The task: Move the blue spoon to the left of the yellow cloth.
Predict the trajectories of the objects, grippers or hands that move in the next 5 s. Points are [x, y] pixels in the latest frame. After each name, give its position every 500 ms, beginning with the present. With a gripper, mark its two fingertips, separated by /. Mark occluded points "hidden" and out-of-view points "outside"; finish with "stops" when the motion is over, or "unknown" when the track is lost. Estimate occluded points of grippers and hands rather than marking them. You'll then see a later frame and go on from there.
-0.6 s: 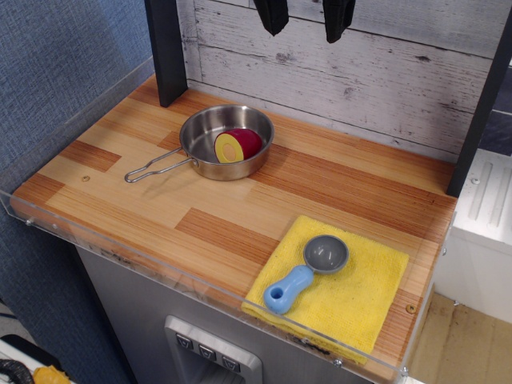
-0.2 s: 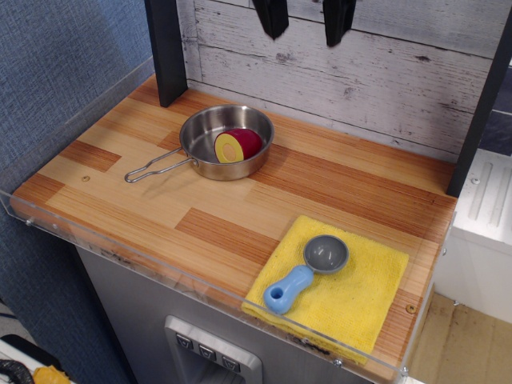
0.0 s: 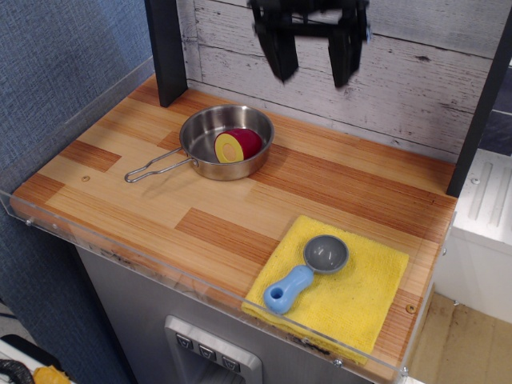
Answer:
blue-handled gray spoon: [306, 273] [306, 273] [306, 273] [306, 273] [306, 273] [306, 273] [306, 273] [306, 273] [310, 274] [313, 278] [297, 259]
black robot gripper: [284, 82]/[339, 88] [290, 122]/[344, 134] [297, 163]/[350, 181] [295, 189]/[351, 206] [279, 231]/[334, 250] [277, 237]/[328, 259] [285, 238]/[333, 262] [288, 251]/[335, 280] [290, 266]/[330, 293] [295, 274]/[323, 294] [282, 255]/[301, 267]

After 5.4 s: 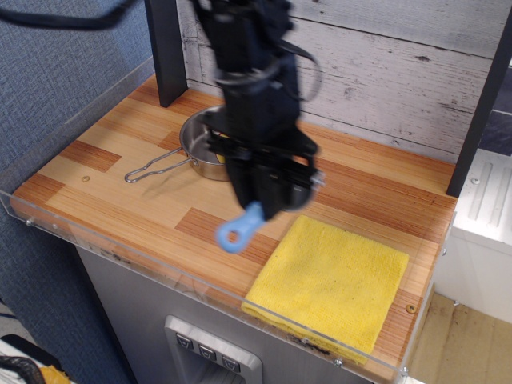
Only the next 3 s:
blue-handled gray spoon: [263, 213] [194, 217] [199, 205] [203, 213] [207, 229] [208, 235] [204, 233]
black robot gripper: [249, 210]/[268, 220] [179, 217]/[199, 223] [185, 208]/[204, 212] [190, 216]/[209, 220] [190, 230]/[214, 235] [186, 228]/[223, 236] [182, 207]/[238, 222]

